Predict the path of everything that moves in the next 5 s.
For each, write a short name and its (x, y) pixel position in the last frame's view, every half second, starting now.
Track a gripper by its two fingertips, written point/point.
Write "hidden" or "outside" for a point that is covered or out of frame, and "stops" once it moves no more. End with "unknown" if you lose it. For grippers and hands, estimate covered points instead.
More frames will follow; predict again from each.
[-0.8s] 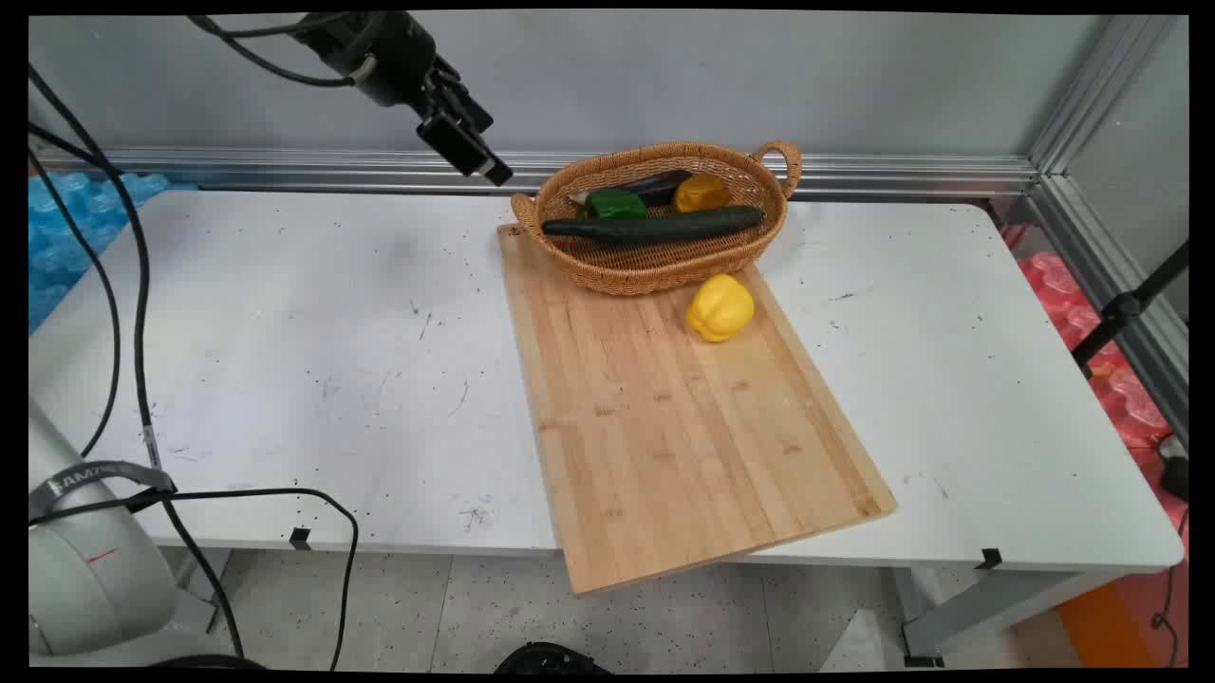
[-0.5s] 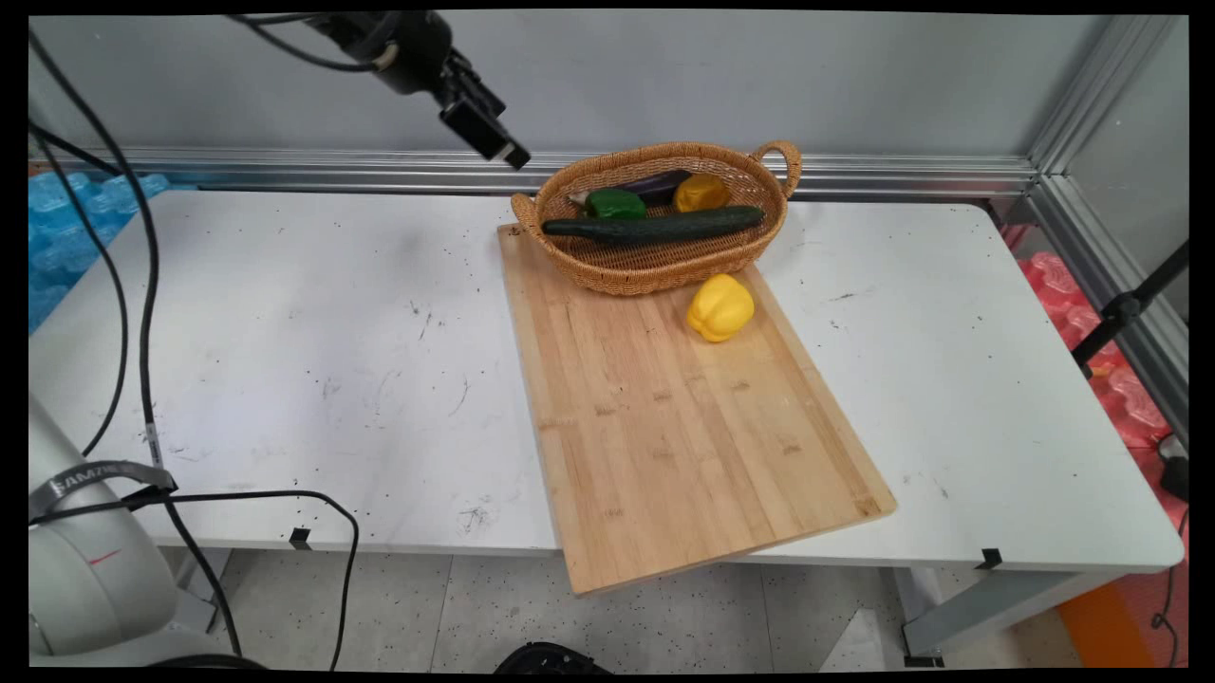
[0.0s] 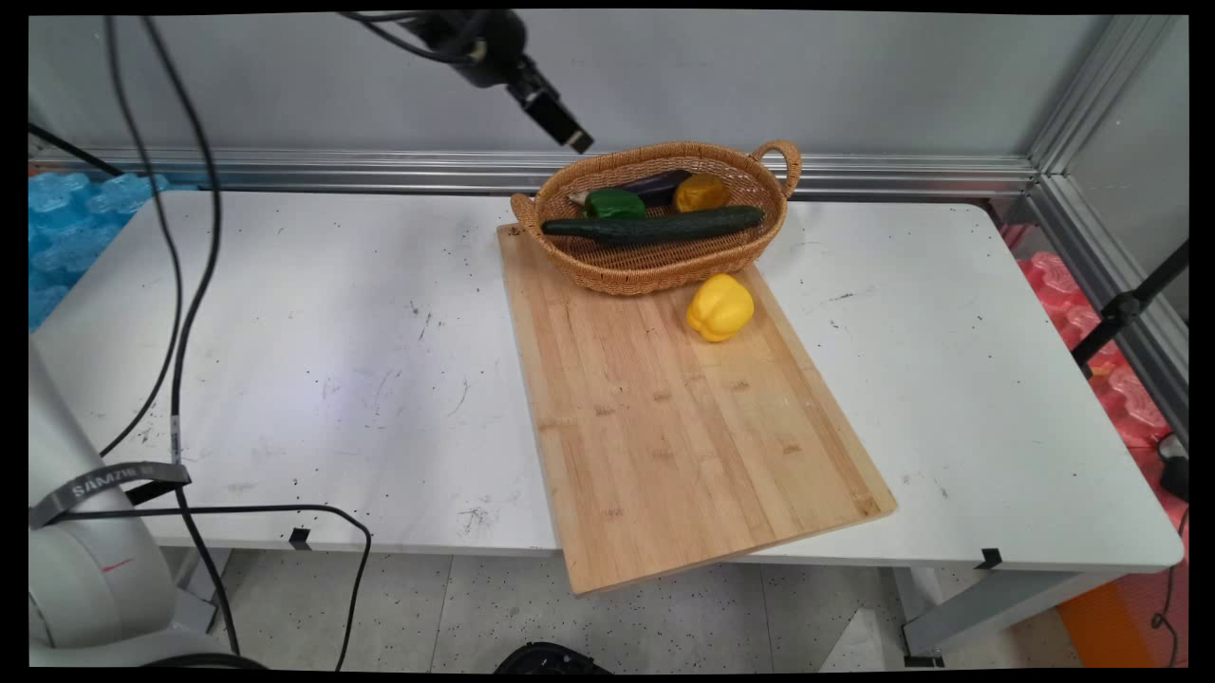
long green cucumber: (655, 228) (655, 228) (655, 228) (655, 229) (656, 231) (655, 228) (653, 214) (655, 189) (679, 160) (710, 137) (712, 148)
black robot gripper: (581, 148)/(587, 139) (621, 176)/(621, 163) (661, 203)/(656, 188) (674, 224)/(667, 205) (680, 241)/(673, 219) (674, 234)/(669, 215) (668, 220)/(664, 202) (668, 195)/(664, 178) (693, 164)/(689, 147) (726, 139)/(721, 124) (726, 150)/(723, 133)

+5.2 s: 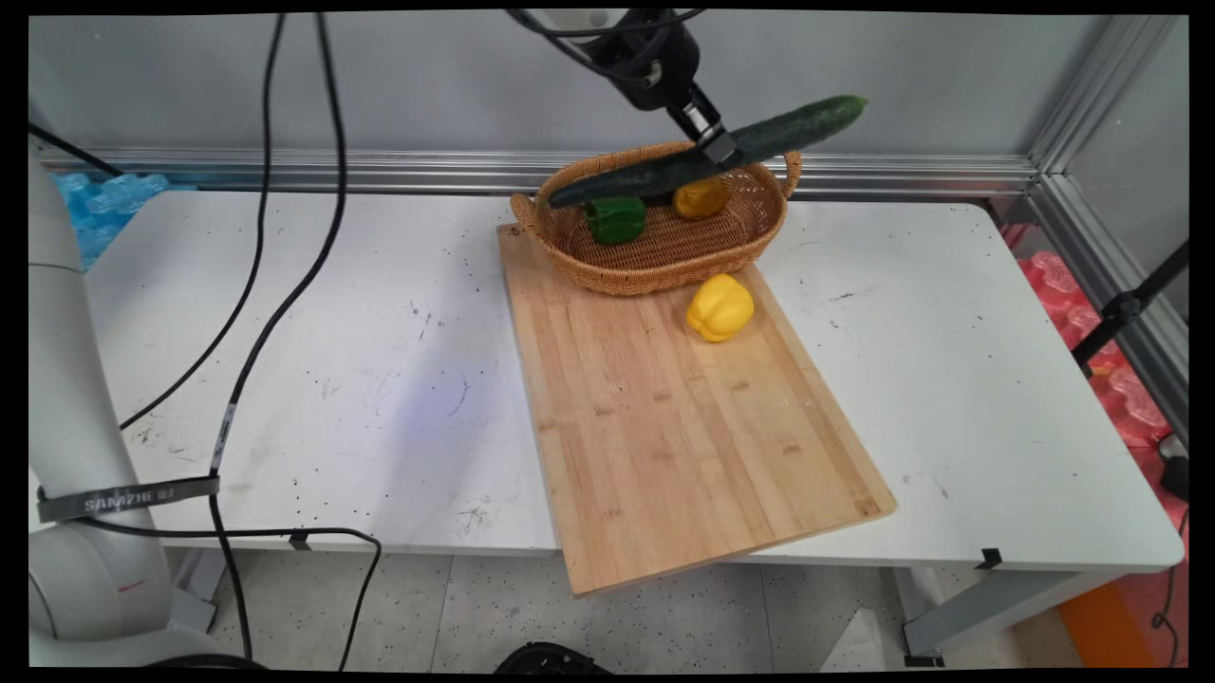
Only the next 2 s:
long green cucumber: (710, 156) (695, 215) (691, 286) (705, 361) (717, 409)
black robot gripper: (723, 157)/(721, 140) (699, 223)/(703, 204) (687, 299)/(696, 275) (706, 378)/(718, 355) (723, 427)/(724, 402)

